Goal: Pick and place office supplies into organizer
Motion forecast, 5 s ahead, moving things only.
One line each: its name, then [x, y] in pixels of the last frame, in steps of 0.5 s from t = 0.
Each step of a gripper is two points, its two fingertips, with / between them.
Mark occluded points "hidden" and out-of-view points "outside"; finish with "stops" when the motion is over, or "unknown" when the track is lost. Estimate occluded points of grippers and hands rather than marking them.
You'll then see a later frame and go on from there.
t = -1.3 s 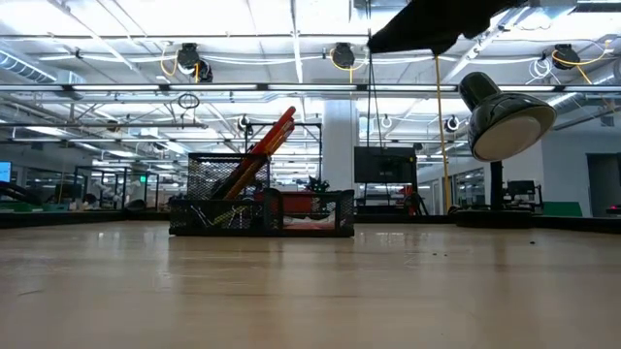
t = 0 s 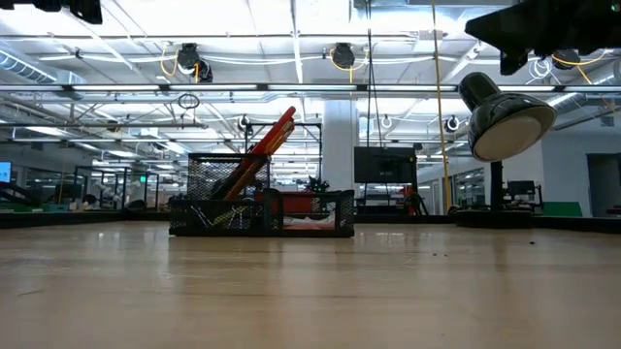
robot's left gripper: outside outside [159, 32]/[159, 32] [151, 51]/[151, 51] [136, 61]/[135, 61] [136, 81]/[136, 81] [137, 78]/[136, 78] [136, 79]/[136, 79] [137, 81]/[137, 80] [139, 77]/[136, 75] [139, 76]/[136, 75]
robot's right gripper: [462, 26]/[462, 26] [484, 26]/[484, 26] [485, 28]/[485, 28] [485, 51]/[485, 51] [495, 52]/[495, 52] [495, 62]/[495, 62] [496, 79]/[496, 79] [494, 63]/[494, 63] stops

